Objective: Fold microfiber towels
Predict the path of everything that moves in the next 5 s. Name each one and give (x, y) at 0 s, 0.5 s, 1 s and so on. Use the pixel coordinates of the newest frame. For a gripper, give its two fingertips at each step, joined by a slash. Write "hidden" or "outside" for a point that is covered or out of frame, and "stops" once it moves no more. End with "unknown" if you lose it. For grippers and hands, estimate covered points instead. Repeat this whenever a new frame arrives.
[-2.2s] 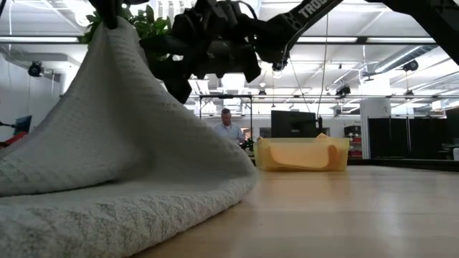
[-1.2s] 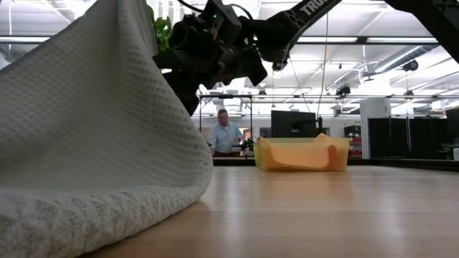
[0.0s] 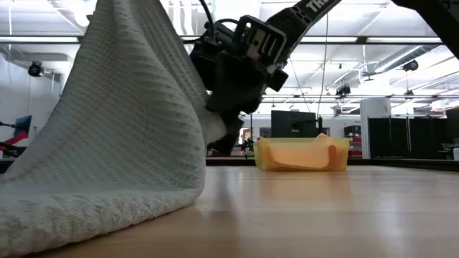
white waffle-weave towel: (111, 140) (115, 135) (116, 130) (132, 118) (185, 100) (237, 82) (234, 96) (229, 125) (247, 152) (251, 178) (248, 190)
robot's left gripper: outside outside outside outside outside outside outside outside outside (121, 54)/(121, 54) (118, 114)/(118, 114)
robot's right gripper: (211, 105)/(203, 124) (221, 135)/(214, 150) (215, 173)/(209, 176) (247, 164)/(247, 164) (349, 64)/(349, 64) outside outside outside outside (445, 113)/(445, 113) (405, 153)/(405, 153)

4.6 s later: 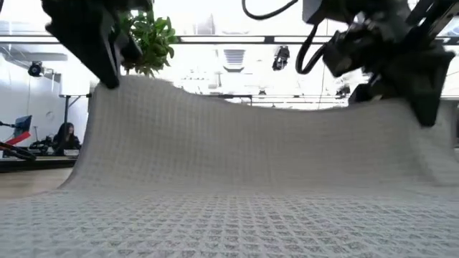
white waffle-weave towel: (251, 183) (247, 192) (245, 192) (244, 193) stops
robot's left gripper: (121, 69)/(121, 69) (124, 118)/(124, 118) (142, 132)/(142, 132) (153, 136)/(153, 136) (142, 137)/(141, 134) (211, 62)/(208, 39) (342, 62)/(344, 32) (366, 111)/(366, 110) (340, 181)/(340, 181) (333, 199)/(333, 199) (330, 201)/(330, 201)
robot's right gripper: (431, 125)/(431, 125) (400, 156)/(400, 156) (379, 164)/(379, 164) (357, 166)/(357, 166) (347, 133)/(347, 134) outside/(384, 17) outside outside outside outside outside

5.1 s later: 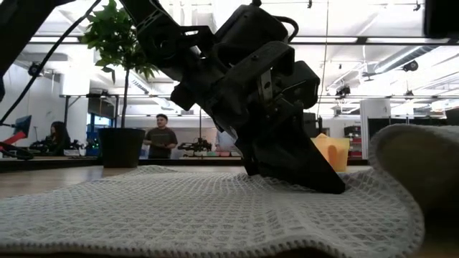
robot's left gripper: (330, 201)/(330, 201) (323, 207)/(323, 207) stops
robot's right gripper: outside outside outside outside outside (430, 157)/(430, 158) (395, 171)/(391, 182) (428, 94)/(418, 102) (407, 157)/(403, 160) (394, 157)/(391, 160) (399, 154)/(398, 154)

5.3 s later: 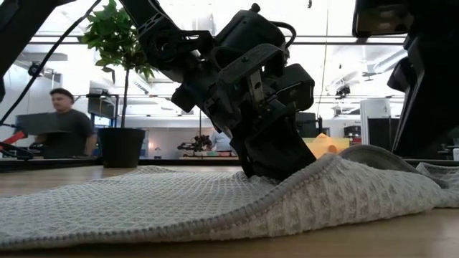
robot's left gripper: (320, 207)/(320, 207) (320, 207)/(320, 207) (320, 207)/(320, 207) (320, 206)/(320, 206) (310, 102)/(310, 102) (161, 133)/(161, 133) (79, 173)/(79, 173) (82, 52)/(82, 52) outside outside outside
robot's right gripper: (397, 152)/(395, 153) (395, 170)/(392, 170) outside outside outside (334, 146)/(334, 146) (351, 179)/(351, 179) (351, 111)/(351, 111) outside outside outside

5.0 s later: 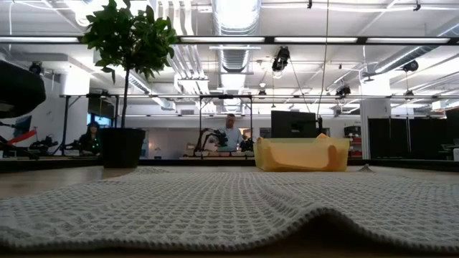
white waffle-weave towel: (240, 193) (240, 193) (240, 193) (240, 193) (240, 193) (239, 179) (237, 156) (237, 152) (237, 172) (245, 171) (248, 172)
robot's left gripper: outside outside outside outside outside outside outside (9, 90)/(9, 90) (79, 125)/(79, 125) (109, 132)/(109, 132) (120, 140)/(120, 140)
robot's right gripper: outside outside outside outside outside outside outside outside (424, 122)/(424, 122) (378, 140)/(378, 140) (362, 143)/(362, 143)

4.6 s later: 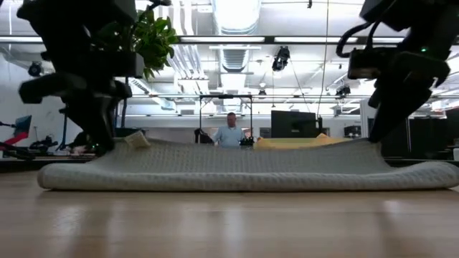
white waffle-weave towel: (247, 171) (248, 173) (252, 175) (252, 176) (245, 178) (219, 179) (209, 179) (212, 178) (212, 178) (183, 178) (144, 177)
robot's left gripper: (111, 135)/(111, 135) (120, 143)/(120, 143) (121, 159)/(121, 159) (140, 138)/(141, 142) (131, 165)/(131, 165) (90, 158)/(90, 158) (84, 161)/(84, 161) (239, 93)/(239, 93) (277, 145)/(277, 145) (248, 166)/(248, 166) (196, 155)/(196, 155)
robot's right gripper: (372, 142)/(372, 142) (361, 143)/(361, 143) (363, 153)/(363, 153) (343, 144)/(349, 146) (335, 158)/(335, 158) (312, 181)/(312, 181) (303, 172)/(303, 172) (320, 94)/(320, 94) (382, 18)/(382, 18) (355, 28)/(355, 29) (350, 44)/(350, 44)

